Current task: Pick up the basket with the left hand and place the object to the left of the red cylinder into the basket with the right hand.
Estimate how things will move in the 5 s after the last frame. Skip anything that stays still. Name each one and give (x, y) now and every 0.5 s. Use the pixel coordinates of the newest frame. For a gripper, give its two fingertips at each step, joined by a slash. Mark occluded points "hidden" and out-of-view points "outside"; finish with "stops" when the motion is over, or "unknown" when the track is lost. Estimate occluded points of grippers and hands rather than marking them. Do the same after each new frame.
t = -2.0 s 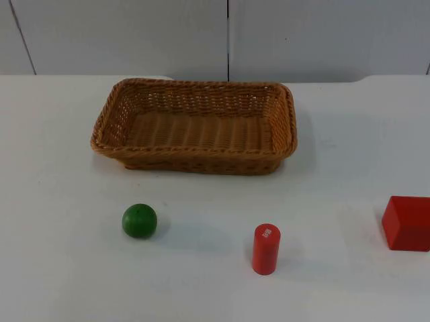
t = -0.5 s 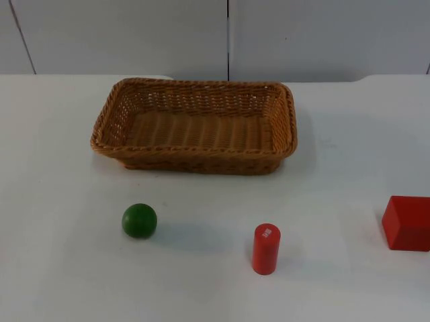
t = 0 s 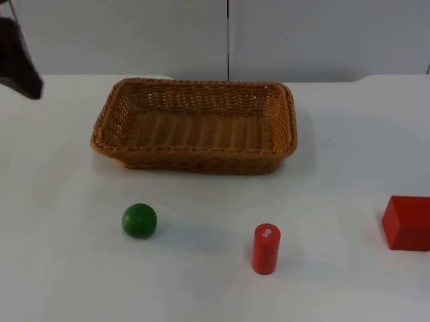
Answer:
brown wicker basket: (195, 125) (195, 125) (195, 125) (202, 122) (187, 78) (143, 52) (88, 54) (34, 57) (10, 56) stops
green ball: (139, 221) (139, 221) (139, 221) (139, 221) (139, 221) (139, 221) (139, 221) (139, 221) (139, 221) (139, 221) (150, 225)
left gripper: (38, 98)/(0, 109) (113, 110)/(50, 120) (143, 140)/(95, 147) (134, 133)/(114, 136) (105, 84)/(95, 88) outside outside outside outside outside outside
right gripper: outside outside outside outside outside outside outside (425, 102)/(429, 80) (219, 165)/(218, 131) (134, 239)/(144, 203) (140, 240)/(152, 210)

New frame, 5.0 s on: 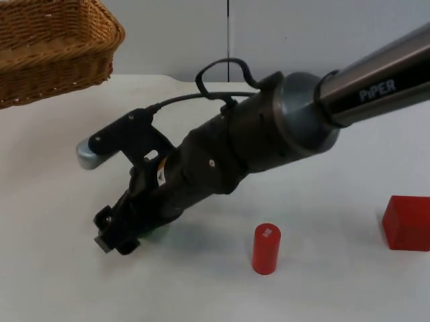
brown wicker basket: (8, 54) (9, 57) (12, 62) (14, 69) (16, 74) (18, 79) (19, 80) (18, 81) (18, 81) (90, 86) (169, 133)
green ball: (150, 225) (168, 172) (175, 95) hidden hidden (88, 64) (85, 60) (80, 56) (79, 55) (156, 59) (236, 114)
left gripper: outside outside outside outside outside outside outside outside outside (9, 109)/(0, 115) (85, 154)/(75, 158)
right gripper: (140, 240)/(152, 210) (164, 187)/(168, 158) (174, 105)/(173, 78) outside (48, 55)/(37, 37) (31, 17)/(13, 7) outside outside outside outside (326, 4)/(316, 0)

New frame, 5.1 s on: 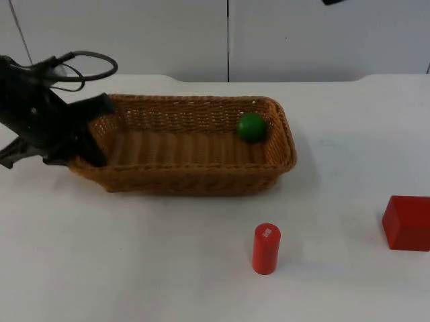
left gripper: (104, 165)/(94, 169) (121, 129)/(67, 152) (91, 85)/(31, 108) (44, 40)/(0, 60) outside outside outside outside outside outside outside

